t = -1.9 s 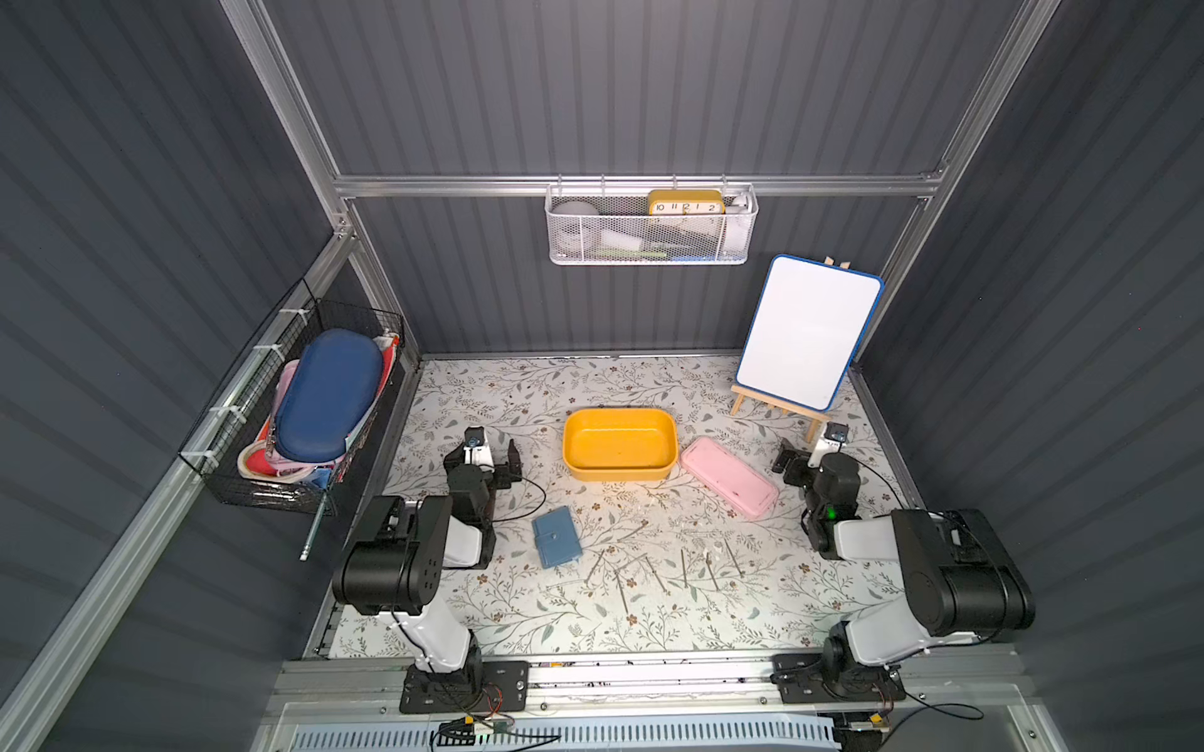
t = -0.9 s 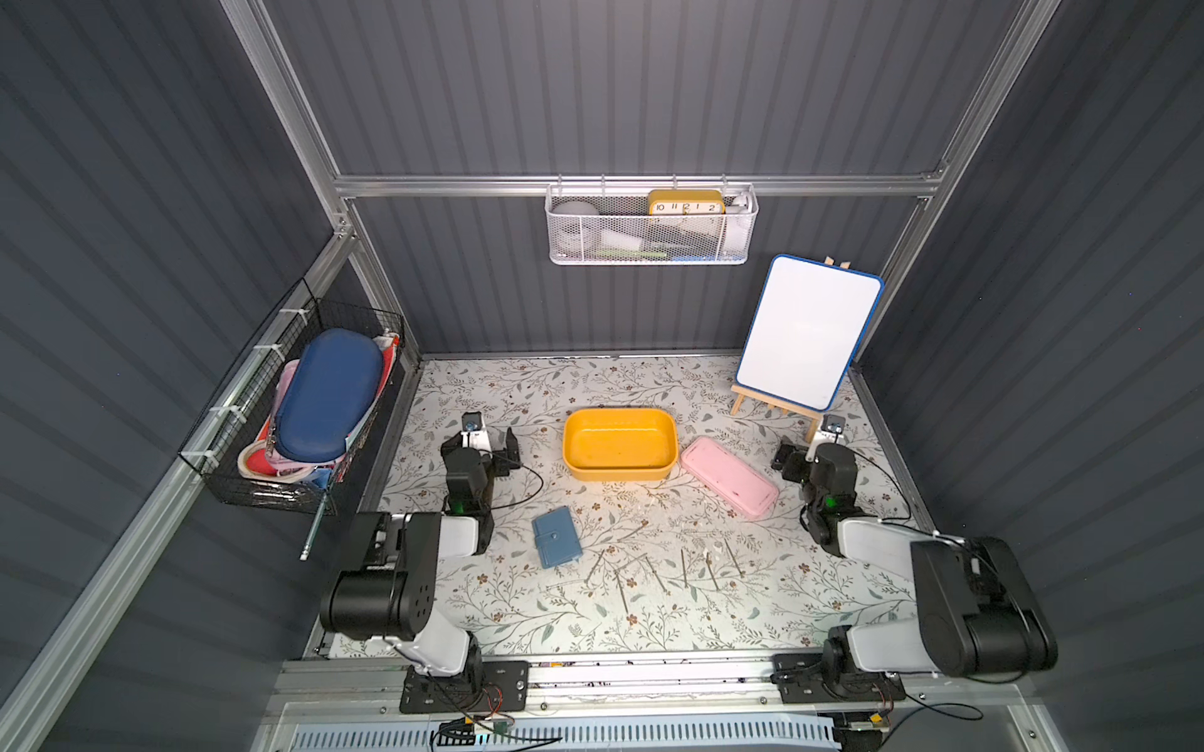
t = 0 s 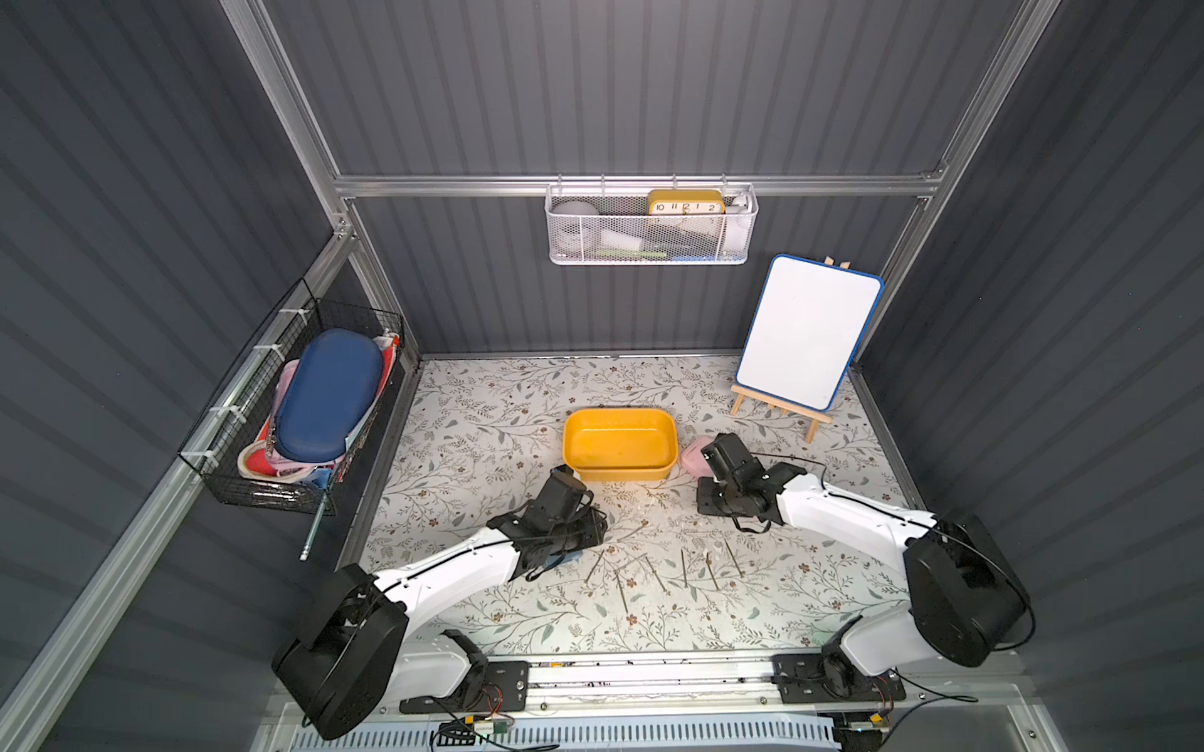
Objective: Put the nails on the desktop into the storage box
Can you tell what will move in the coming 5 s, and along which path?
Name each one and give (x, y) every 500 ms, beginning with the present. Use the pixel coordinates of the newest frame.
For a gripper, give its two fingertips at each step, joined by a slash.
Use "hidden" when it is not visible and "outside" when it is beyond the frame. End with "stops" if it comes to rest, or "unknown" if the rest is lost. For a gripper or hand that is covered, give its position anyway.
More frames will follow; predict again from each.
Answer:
blue wallet: (557, 536) hidden (510, 534) (489, 536) (487, 536) (487, 535) (487, 532) (487, 532) (487, 532) (487, 532) hidden
pink plastic case: (728, 478) (728, 479) (754, 455) (756, 457) (762, 454) stops
robot's left gripper: (588, 524)/(602, 521) (572, 534)/(585, 530) (528, 516)/(542, 510) (503, 484)/(534, 471) (513, 454)/(545, 443) (520, 450)/(554, 442) (548, 433)/(578, 430) (556, 443)/(587, 441) (555, 450)/(587, 448) (548, 449)/(581, 445) (558, 509)/(594, 505)
robot's right gripper: (704, 495)/(710, 495) (697, 482)/(705, 484) (778, 487)/(787, 494) (730, 468)/(745, 475) (692, 442)/(704, 449) (734, 453)/(747, 462) (718, 488)/(733, 492) (740, 547)/(753, 548) (734, 562)/(747, 562) (734, 562)/(734, 562) (734, 538)/(734, 538)

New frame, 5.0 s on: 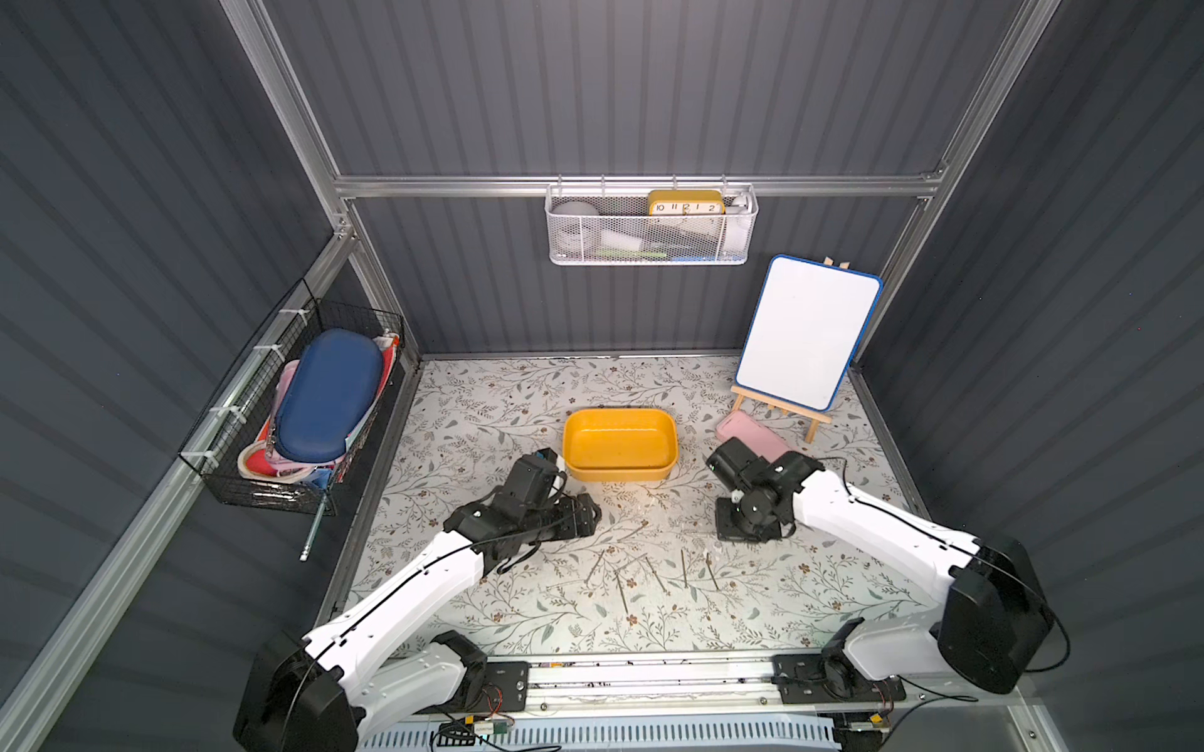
robot's left gripper: (561, 514)/(597, 510) (573, 539)/(611, 534) (573, 539)/(612, 533) (576, 535)/(614, 530) (578, 532)/(617, 527) stops
robot's right gripper: (731, 530)/(731, 530) (657, 433)/(657, 433) (658, 440)/(658, 440) (658, 455)/(658, 455) (661, 440)/(675, 439) (706, 552)/(719, 549) (704, 577)/(716, 574) (712, 580)/(713, 580) (694, 529)/(695, 529) (656, 447)/(656, 447) (656, 453)/(656, 453)

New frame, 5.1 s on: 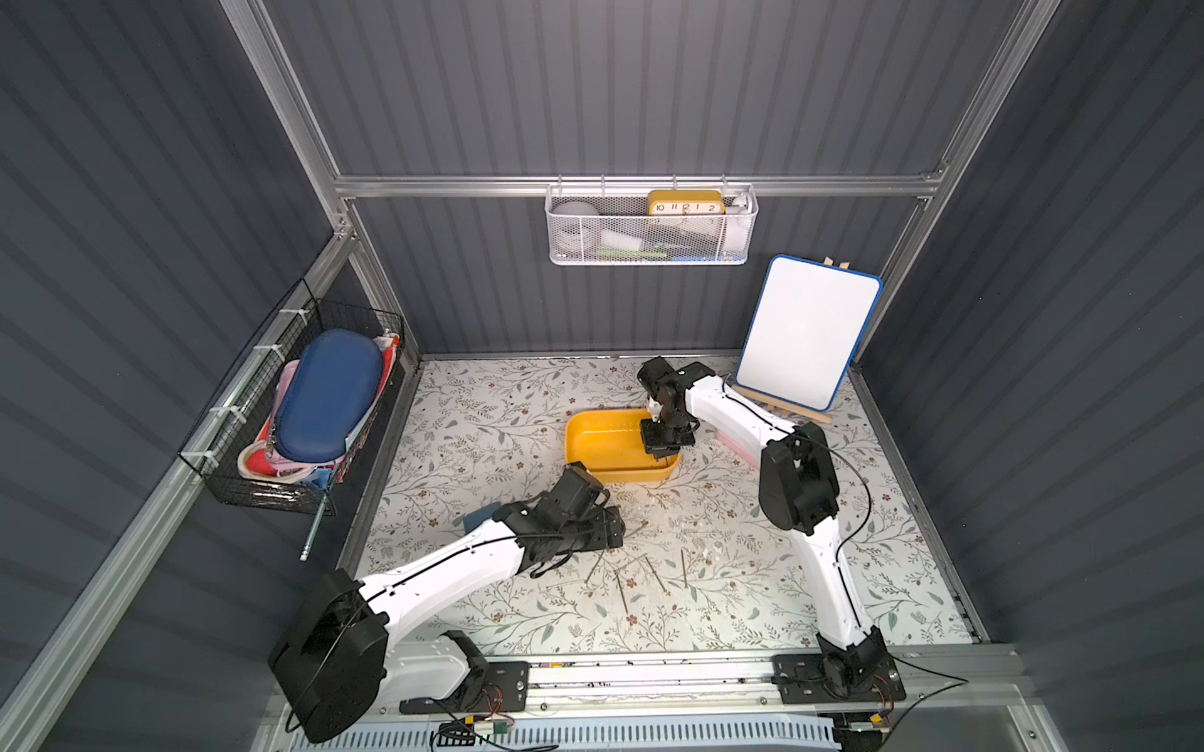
thin metal nail: (685, 566) (685, 566) (685, 566) (685, 566) (685, 566) hidden hidden hidden hidden (651, 453) (651, 453)
robot's right gripper: (656, 452)/(656, 452) (649, 449)/(659, 448) (673, 526)/(687, 523) (676, 571)/(688, 569) (681, 578)/(685, 577) (681, 559)/(681, 559) (646, 435)/(646, 435) (653, 454)/(653, 453) (650, 456)/(662, 454) (660, 581)/(671, 575) (651, 587)/(660, 582)

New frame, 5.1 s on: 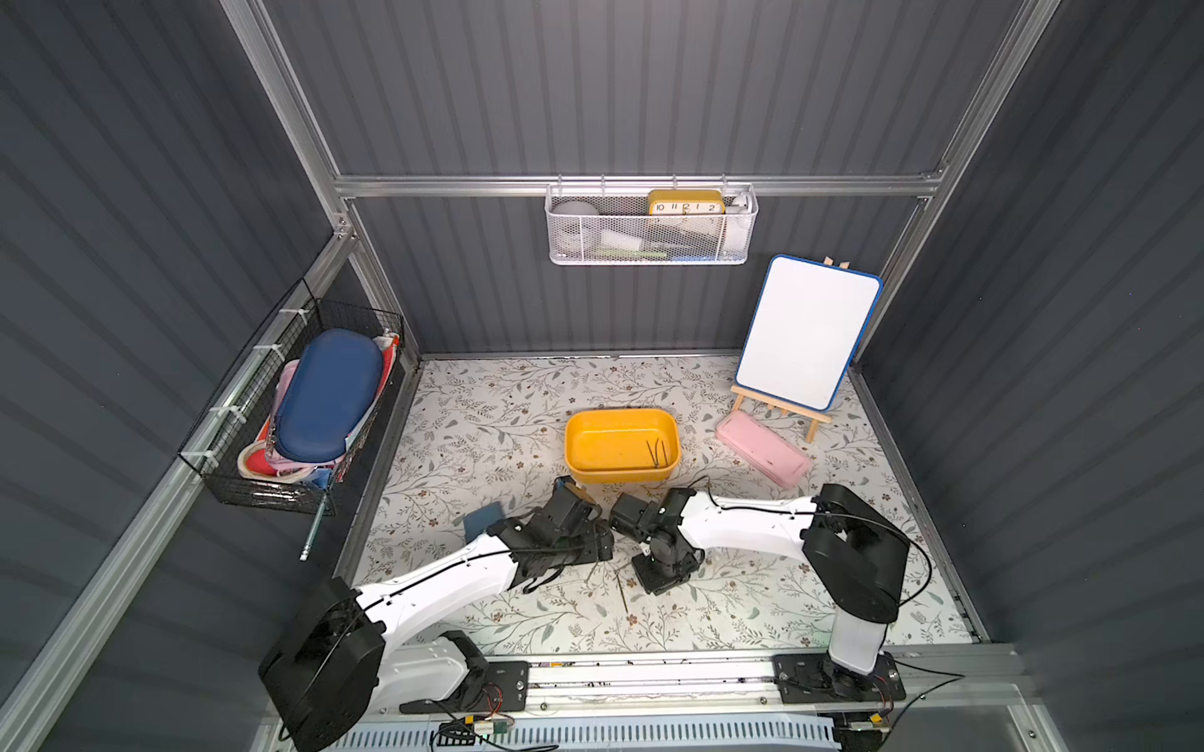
robot's right gripper: (652, 586)/(661, 581) (658, 582)/(658, 582) (664, 525)/(664, 524) (648, 450)/(648, 450) (649, 454)/(649, 454) (647, 453)/(655, 452) (702, 493)/(718, 487) (704, 531)/(719, 519) (702, 538)/(716, 525) (705, 536)/(709, 532) (708, 546)/(708, 546)

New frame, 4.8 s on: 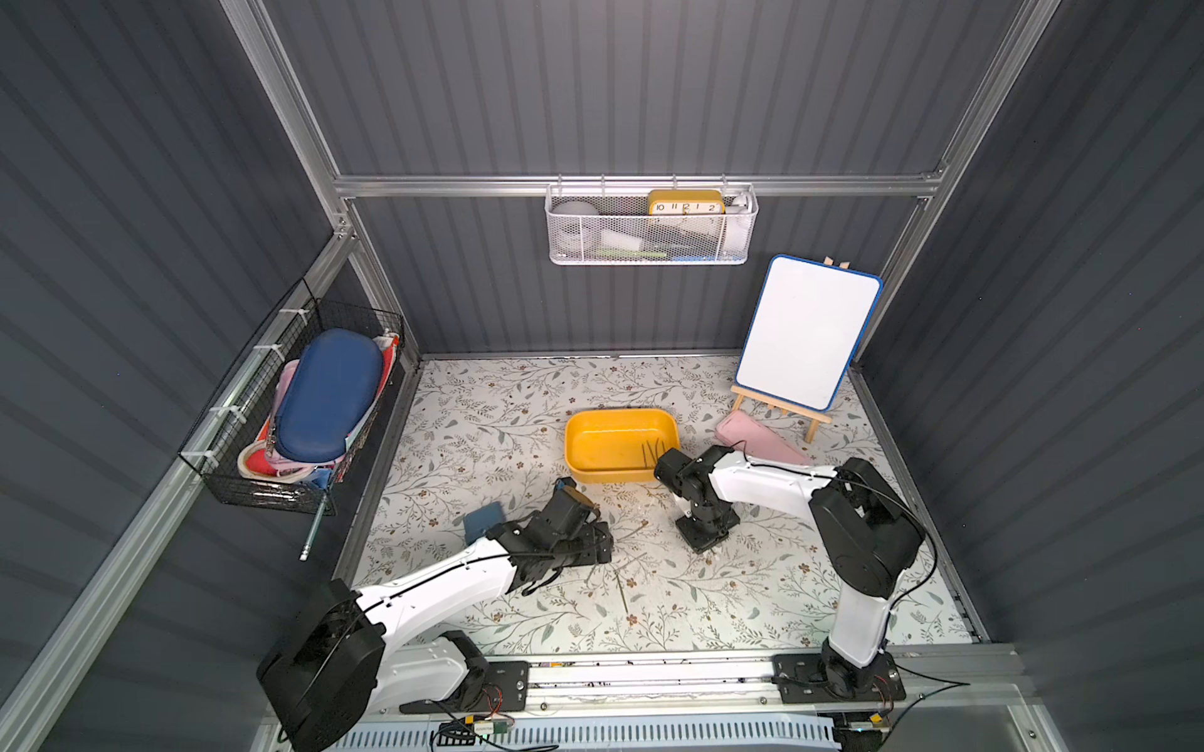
robot's left gripper: (570, 539)/(608, 536) (569, 538)/(608, 535) (569, 538)/(607, 535) (566, 539)/(605, 537) (566, 539)/(604, 537) (575, 526)/(613, 529) (612, 519)/(636, 532) (614, 525)/(632, 536) (625, 526)/(635, 532) (631, 535)/(636, 538) (639, 541)/(639, 541)
robot's right gripper: (705, 543)/(706, 542) (697, 517)/(697, 517) (651, 445)/(651, 445) (652, 452)/(653, 452) (648, 453)/(657, 453) (656, 441)/(668, 442) (692, 484)/(705, 485) stops

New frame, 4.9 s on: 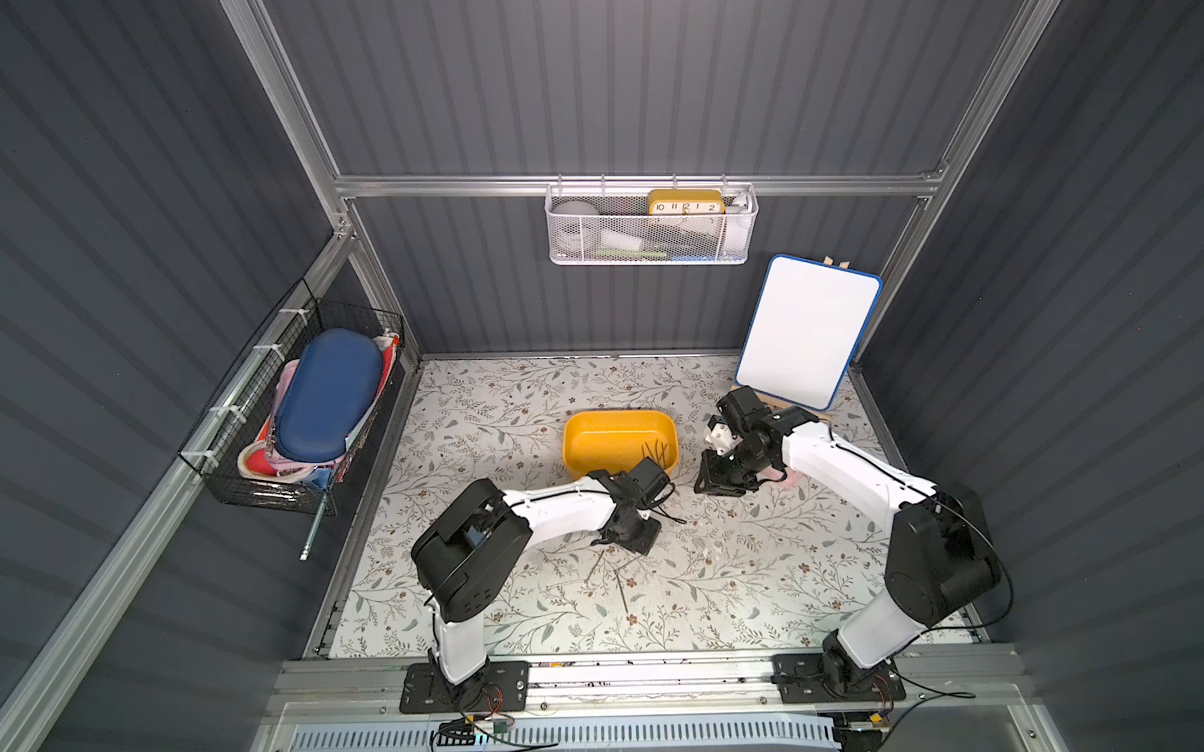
robot's left gripper: (638, 540)/(638, 540) (656, 524)/(656, 524) (655, 436)/(655, 436) (652, 459)/(652, 459) (635, 530)/(652, 538) (628, 546)/(639, 552) (624, 558)/(631, 561) (629, 557)/(630, 557) (667, 506)/(668, 507) (638, 453)/(638, 453) (628, 453)/(629, 453)
robot's right gripper: (696, 488)/(707, 489) (715, 471)/(725, 473) (722, 474)/(731, 476) (719, 478)/(728, 480) (719, 487)/(729, 490) stops

